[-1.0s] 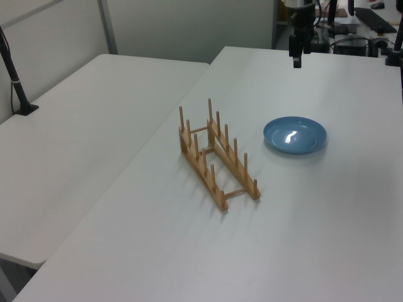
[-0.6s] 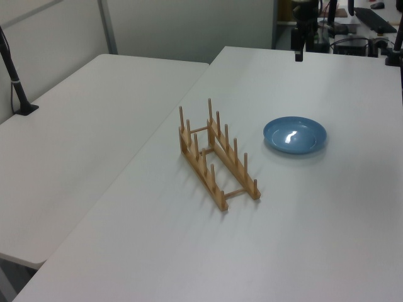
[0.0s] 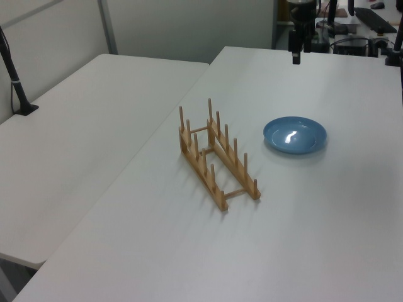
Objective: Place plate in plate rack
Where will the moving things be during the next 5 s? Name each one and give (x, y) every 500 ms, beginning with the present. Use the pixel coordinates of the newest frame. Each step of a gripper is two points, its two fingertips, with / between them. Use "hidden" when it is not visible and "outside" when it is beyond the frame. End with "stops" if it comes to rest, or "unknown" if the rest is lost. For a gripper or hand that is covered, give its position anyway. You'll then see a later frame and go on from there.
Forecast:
blue plate: (295, 135) (295, 135) (295, 135) (295, 135) (295, 135) (293, 135) (288, 131) (275, 110) (256, 74) (233, 67) (217, 96)
gripper: (307, 54)/(297, 64) (299, 70)/(291, 82) (297, 96)/(295, 106) (293, 111)/(293, 120) (290, 118)/(291, 124) (289, 122)/(290, 123) (287, 119)/(287, 120) (278, 94)/(278, 95) (263, 45)/(264, 46) (238, 28)/(238, 30) (223, 62)/(223, 64)

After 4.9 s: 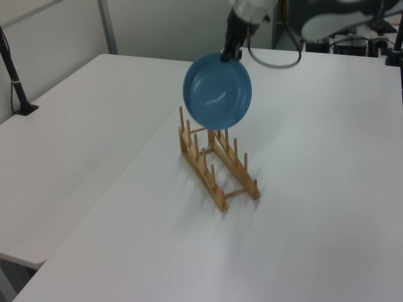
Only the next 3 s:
blue plate: (217, 91) (217, 118) (222, 131) (226, 140) (228, 145) stops
gripper: (225, 55)/(225, 57) (223, 83)/(223, 85) (227, 96)/(228, 98) (229, 103)/(229, 106) (232, 97)/(230, 123) (243, 100)/(235, 121) (293, 66)/(290, 82)

